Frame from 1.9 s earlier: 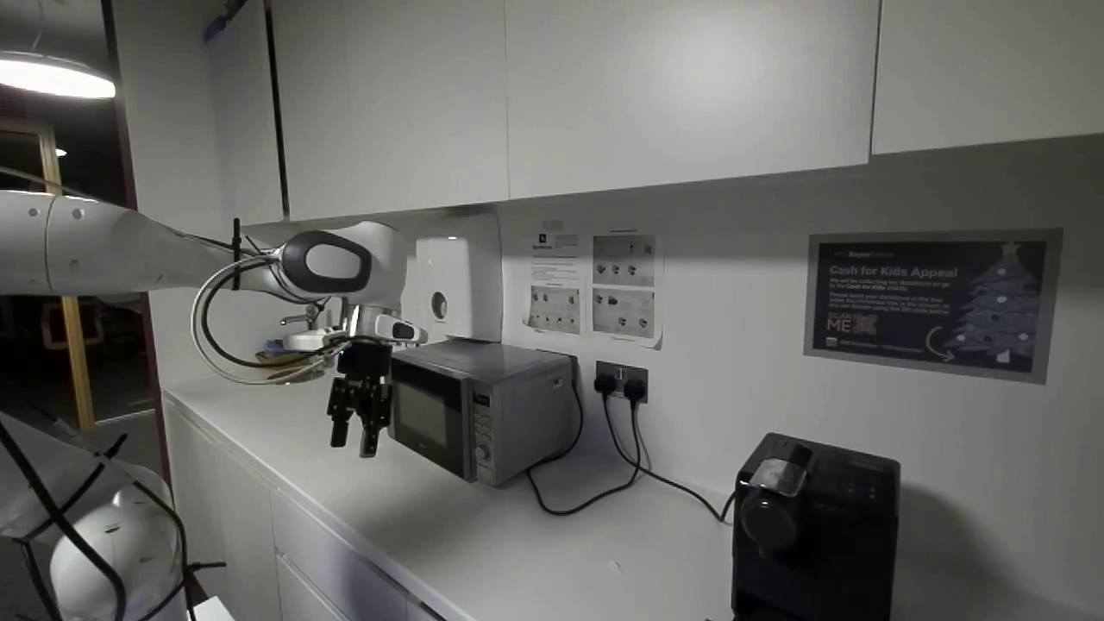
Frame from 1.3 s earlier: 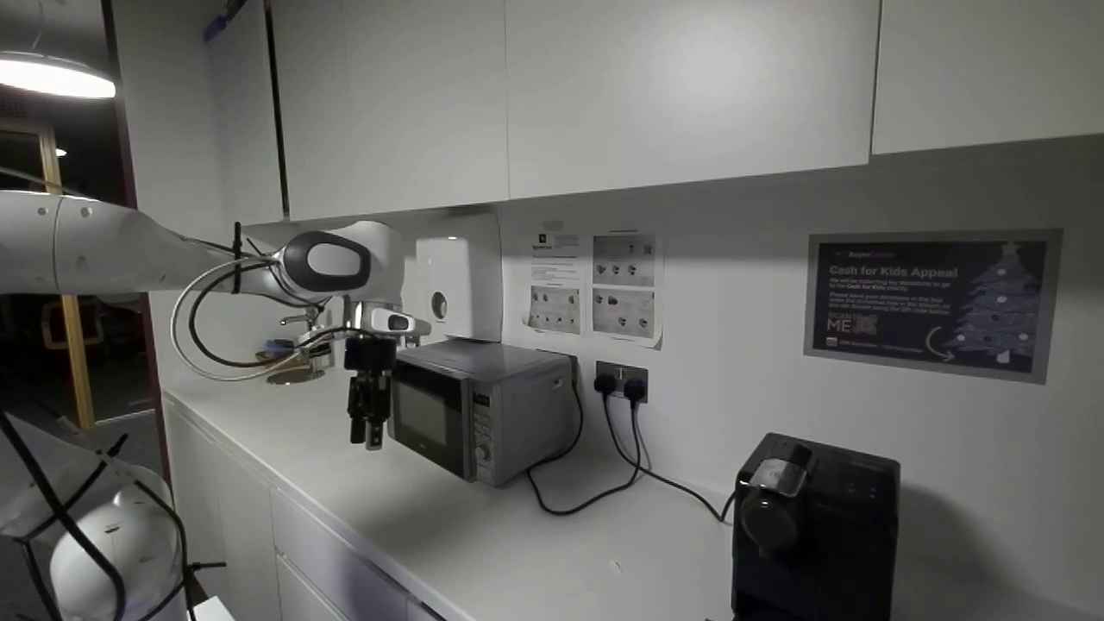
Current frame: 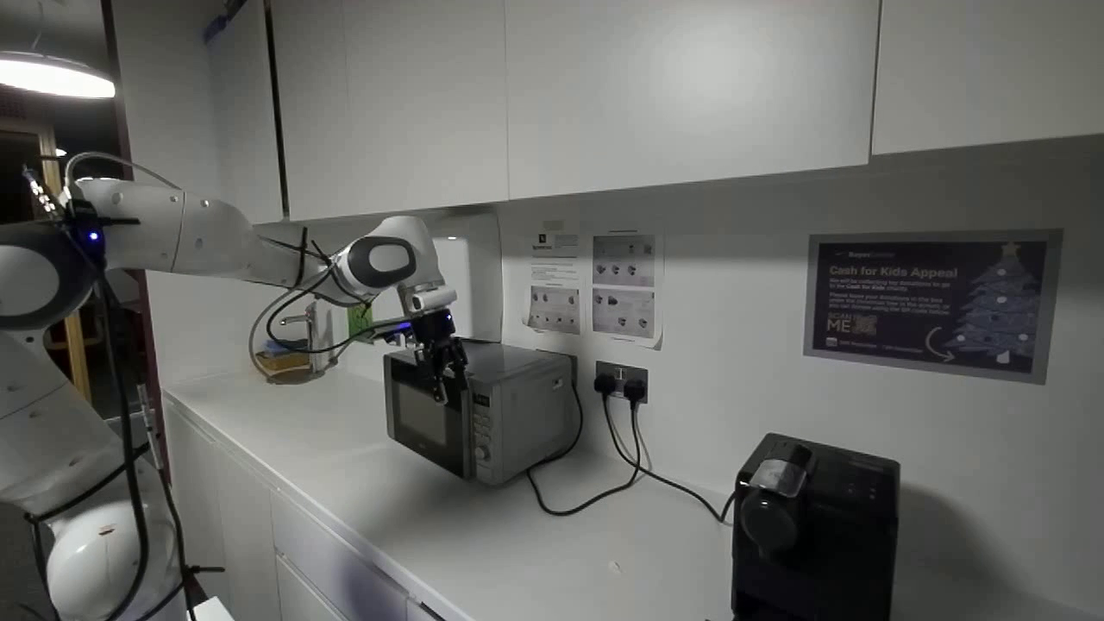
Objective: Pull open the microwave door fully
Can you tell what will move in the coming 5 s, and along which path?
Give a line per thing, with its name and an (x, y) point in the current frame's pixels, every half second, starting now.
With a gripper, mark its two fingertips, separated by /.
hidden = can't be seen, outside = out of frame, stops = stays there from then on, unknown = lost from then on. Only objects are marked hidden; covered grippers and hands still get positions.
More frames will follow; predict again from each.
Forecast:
gripper: (445, 403)/(464, 390) (454, 375)/(474, 358) (439, 362)/(460, 343) (436, 361)/(457, 341) (438, 366)/(461, 345) (442, 368)/(466, 346) (444, 373)/(466, 350) (443, 381)/(465, 359) stops

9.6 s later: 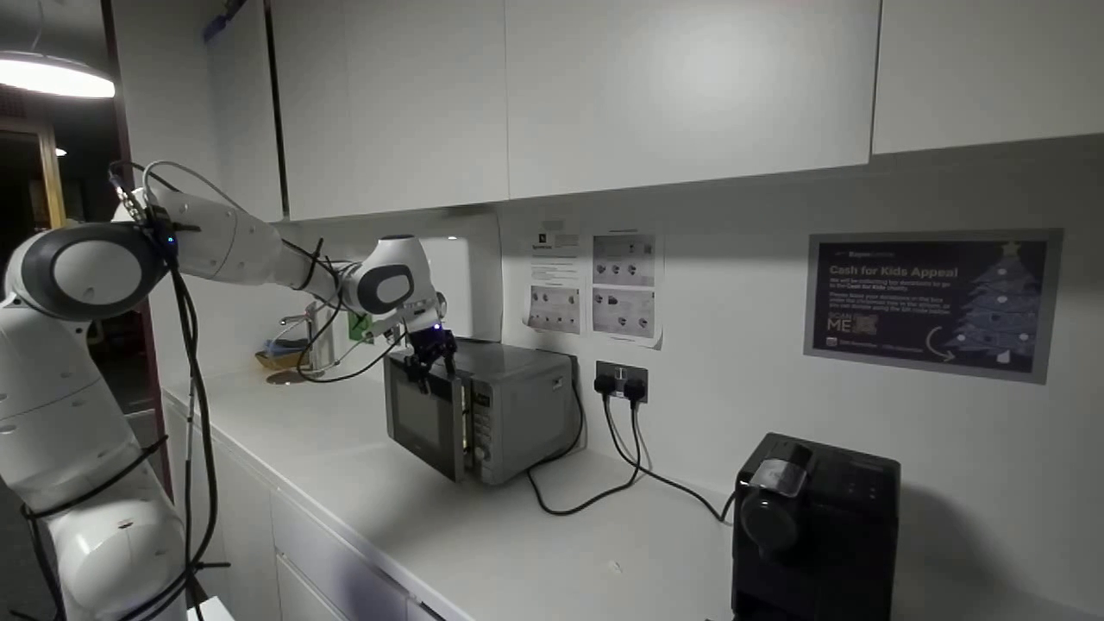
gripper: (429, 394)/(451, 374) (424, 393)/(447, 373) (428, 393)/(450, 373) (433, 394)/(455, 374) (443, 394)/(463, 372) (443, 397)/(463, 375) (444, 397)/(463, 374) (445, 409)/(464, 386) (437, 407)/(457, 385) (421, 403)/(443, 383) (409, 405)/(432, 386)

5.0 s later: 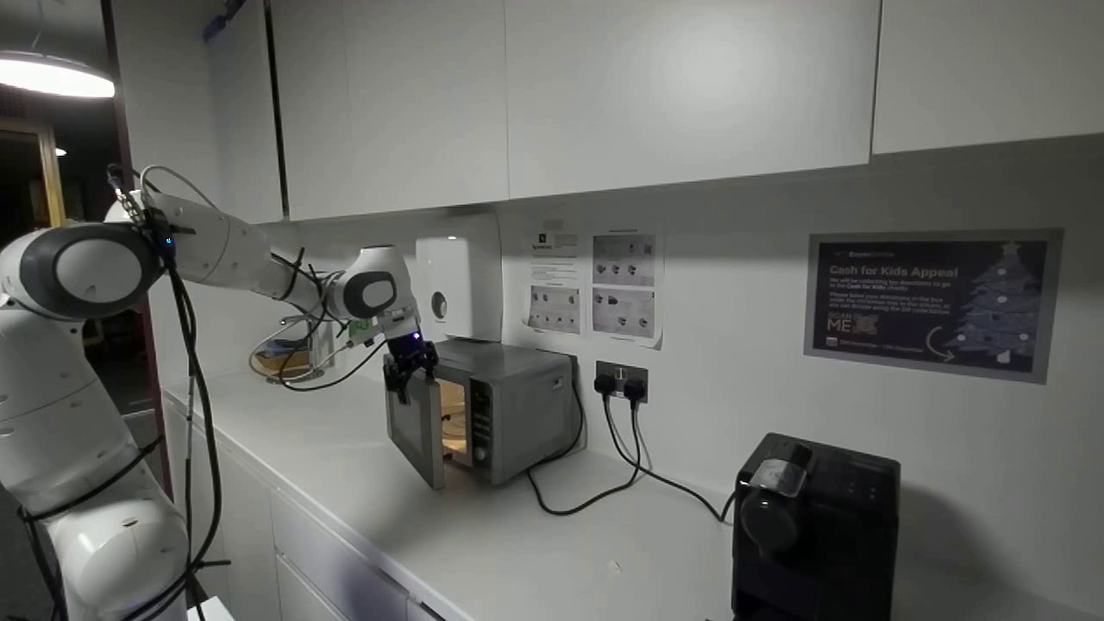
microwave door: (414, 419) (407, 423) (400, 426) (395, 430) (395, 430) (397, 430) (393, 430) (391, 430) (390, 430) (385, 430) (380, 430)
gripper: (409, 405)/(432, 386) (395, 403)/(420, 385) (383, 400)/(412, 383) (373, 404)/(404, 389) (371, 404)/(405, 389) (369, 400)/(405, 384) (364, 398)/(401, 383) (362, 397)/(400, 383) (359, 390)/(397, 377) (351, 390)/(390, 379) (345, 390)/(383, 380)

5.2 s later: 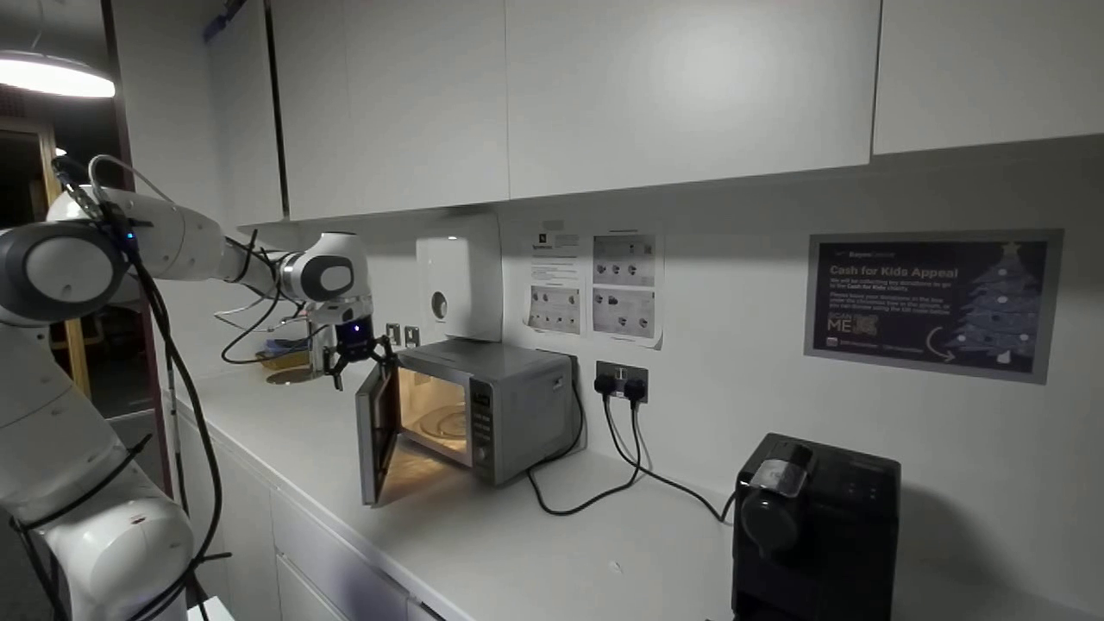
microwave door: (378, 430) (369, 430) (360, 430) (359, 430) (359, 430) (359, 430) (358, 430) (352, 429) (345, 428) (337, 427) (332, 425)
gripper: (343, 390)/(382, 380) (335, 391)/(374, 380) (328, 391)/(367, 381) (328, 392)/(367, 382) (328, 392)/(367, 382) (328, 392)/(367, 382) (328, 393)/(367, 382) (318, 394)/(358, 383) (311, 393)/(350, 382) (299, 388)/(339, 378) (292, 391)/(332, 381)

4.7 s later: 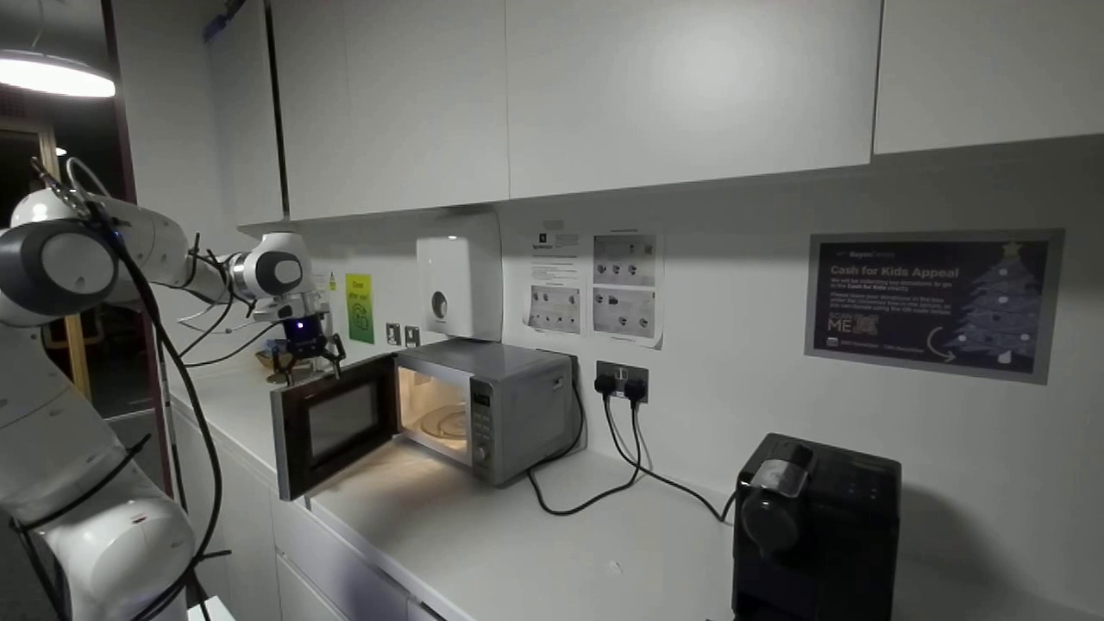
gripper: (296, 388)/(337, 379) (288, 391)/(329, 381) (281, 388)/(321, 380) (273, 382)/(313, 376) (267, 379)/(307, 374) (263, 378)/(302, 374) (262, 378)/(302, 374) (262, 378)/(302, 373) (264, 374)/(303, 369) (271, 349)/(309, 342) (279, 338)/(315, 329)

